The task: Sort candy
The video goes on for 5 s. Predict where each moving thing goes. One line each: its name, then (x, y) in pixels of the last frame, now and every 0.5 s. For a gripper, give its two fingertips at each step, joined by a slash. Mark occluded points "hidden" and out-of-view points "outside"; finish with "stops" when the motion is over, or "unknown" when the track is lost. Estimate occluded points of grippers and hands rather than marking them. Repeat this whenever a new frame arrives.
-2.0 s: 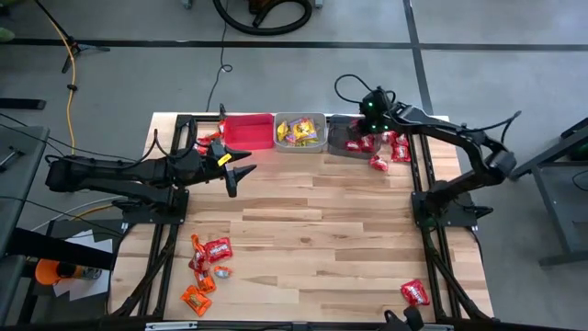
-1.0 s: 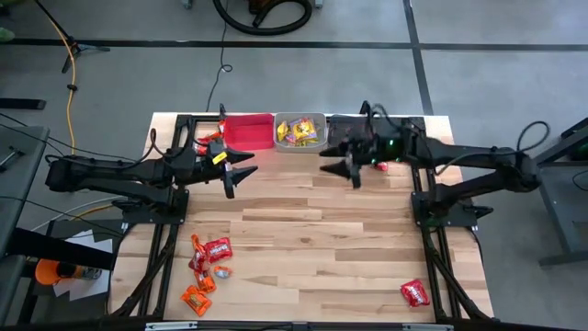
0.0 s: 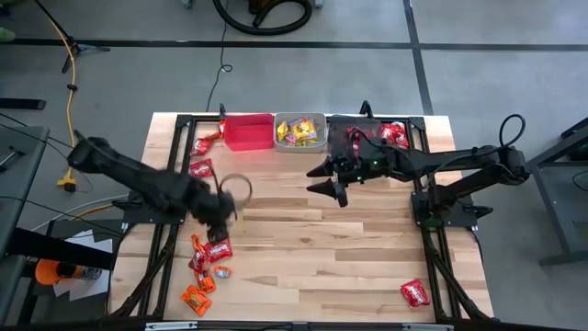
red Skittles packet: (218, 249) (218, 249) (235, 230) (253, 210) (270, 194) (287, 179) (304, 164) (327, 152) (369, 140) stops
robot's left gripper: (218, 222)/(222, 232) (214, 237)/(220, 247) (229, 243)/(231, 246) (249, 210)/(249, 210) (276, 166)/(276, 166) (299, 158)/(299, 158) (301, 158)/(301, 158) (277, 150)/(281, 160) (252, 164)/(257, 172) (255, 156)/(260, 165) (255, 154)/(260, 162)
robot's right gripper: (307, 188)/(307, 176) (317, 200)/(316, 186) (320, 200)/(320, 186) (309, 192)/(309, 179) (302, 178)/(305, 164) (300, 172)/(305, 159) (304, 163)/(305, 161) (329, 153)/(329, 152) (371, 139)/(372, 139) (363, 128)/(365, 128) (358, 133)/(367, 128)

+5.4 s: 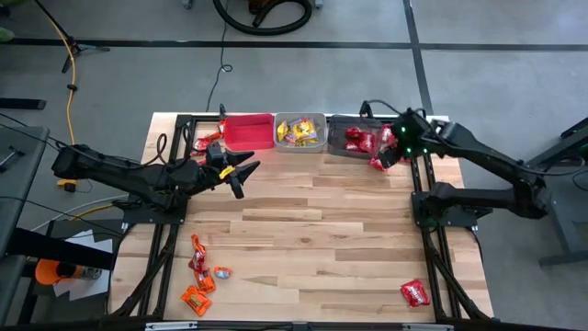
small red candy packet: (379, 164) hidden (377, 161) (375, 147) (364, 129) (349, 131) (341, 137) stops
robot's right gripper: (383, 155)/(394, 150) (376, 166)/(386, 165) (375, 169)/(385, 167) (374, 159)/(375, 159) (364, 136)/(364, 136) (350, 130)/(358, 128) (352, 162)/(359, 155) (340, 164)/(343, 153) (373, 246)/(376, 238) (408, 303)/(415, 290) (412, 302)/(418, 289)

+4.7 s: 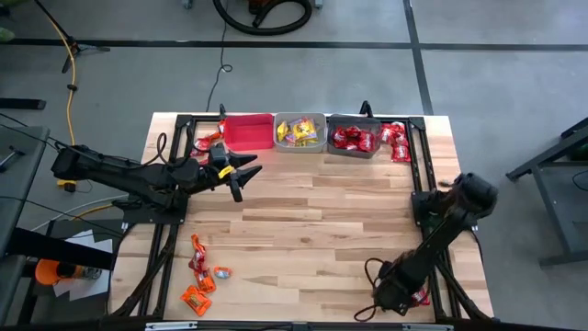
red Skittles packet: (415, 293) hidden hidden hidden (316, 177) (334, 147) (340, 134) stops
robot's left gripper: (258, 157)/(262, 167) (258, 159)/(262, 168) (258, 159)/(262, 168) (258, 158)/(262, 167) (259, 158)/(262, 168) (258, 157)/(262, 167) (258, 156)/(262, 166) (258, 156)/(262, 166) (262, 167)/(264, 178) (222, 141)/(231, 148) (203, 166)/(210, 174)
robot's right gripper: (412, 298)/(419, 286) (412, 299)/(416, 290) (369, 250)/(369, 249) (319, 188)/(319, 188) (312, 168)/(312, 168) (351, 120)/(351, 120) (345, 129)/(354, 126) (327, 128)/(331, 121) (305, 186)/(306, 172) (302, 177)/(304, 163) (304, 177)/(306, 163)

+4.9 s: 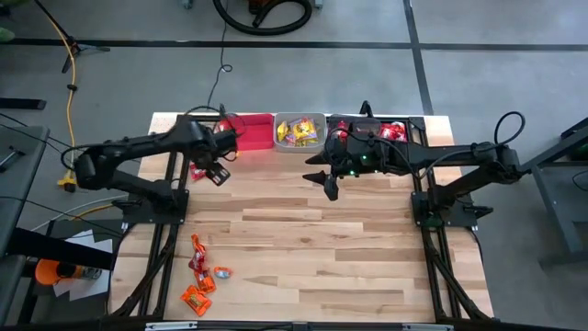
red Skittles packet: (201, 168) (201, 168) (222, 167) (243, 166) (264, 163) (282, 153) (319, 144) (352, 137) (351, 136) (351, 136) hidden
robot's left gripper: (204, 164)/(211, 171) (201, 169)/(208, 176) (201, 171)/(207, 177) (215, 176)/(215, 176) (267, 162)/(267, 162) (280, 169)/(280, 169) (330, 151)/(330, 151) (344, 134)/(344, 134) (337, 133)/(343, 140) (313, 136)/(317, 145) (278, 166)/(280, 177)
robot's right gripper: (303, 176)/(306, 163) (306, 178)/(308, 165) (306, 179)/(309, 166) (308, 180)/(311, 167) (301, 170)/(303, 157) (302, 167)/(303, 153) (328, 143)/(328, 128) (328, 143)/(329, 128) (328, 146)/(329, 131) (328, 149)/(329, 133) (308, 173)/(308, 158)

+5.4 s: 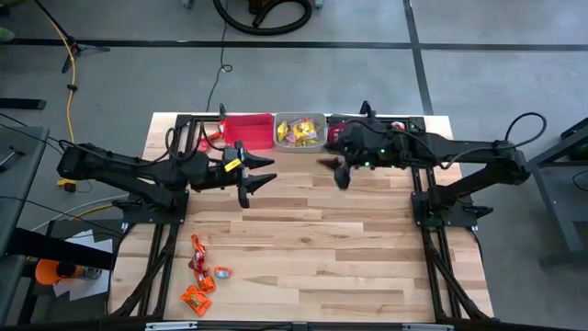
red Skittles packet: (390, 134) (390, 134) (390, 134) (390, 134) (389, 134) (388, 135) hidden (384, 124) (366, 117) (361, 126) (359, 134)
robot's left gripper: (275, 162)/(277, 175) (269, 158)/(271, 171) (269, 153)/(271, 165) (269, 154)/(271, 164) (269, 153)/(271, 164) (268, 150)/(271, 161) stops
robot's right gripper: (315, 162)/(320, 149) (378, 128)/(392, 127) (389, 111)/(398, 120) (391, 128)/(396, 139) (389, 132)/(392, 143) (382, 136)/(384, 147) (386, 144)/(387, 145) (395, 107)/(395, 108) (367, 131)/(367, 131) (361, 123)/(361, 123) (353, 121)/(364, 120)

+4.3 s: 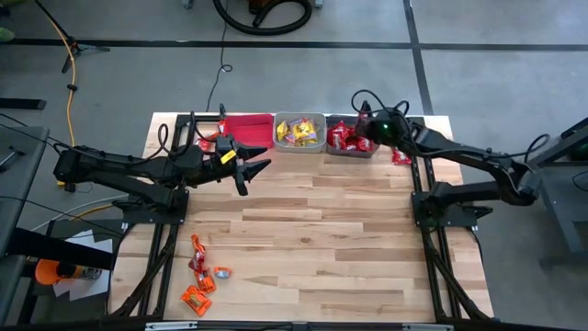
red Skittles packet: (362, 123) (360, 131) (358, 136) (358, 136) (358, 136) (358, 136) (358, 136) hidden hidden hidden (358, 136)
red Skittles packet: (200, 146) (200, 146) (200, 146) (200, 146) (200, 146) (200, 146) (200, 146) hidden (257, 151) (284, 155) (320, 153)
robot's left gripper: (268, 150)/(271, 160) (268, 150)/(271, 160) (265, 142)/(269, 151) (209, 115)/(219, 120) (200, 144)/(209, 149) (200, 147)/(208, 152) (204, 152)/(205, 153) (217, 146)/(217, 146) (248, 141)/(248, 141) (278, 171)/(278, 171) (320, 160)/(320, 160)
robot's right gripper: (363, 128)/(363, 128) (356, 125)/(362, 125) (339, 114)/(349, 110) (325, 135)/(332, 126) (326, 134)/(334, 125) (327, 132)/(336, 124) (329, 136)/(338, 128) (328, 138)/(337, 130) (320, 141)/(327, 130) (318, 174)/(317, 162) (337, 144)/(336, 129)

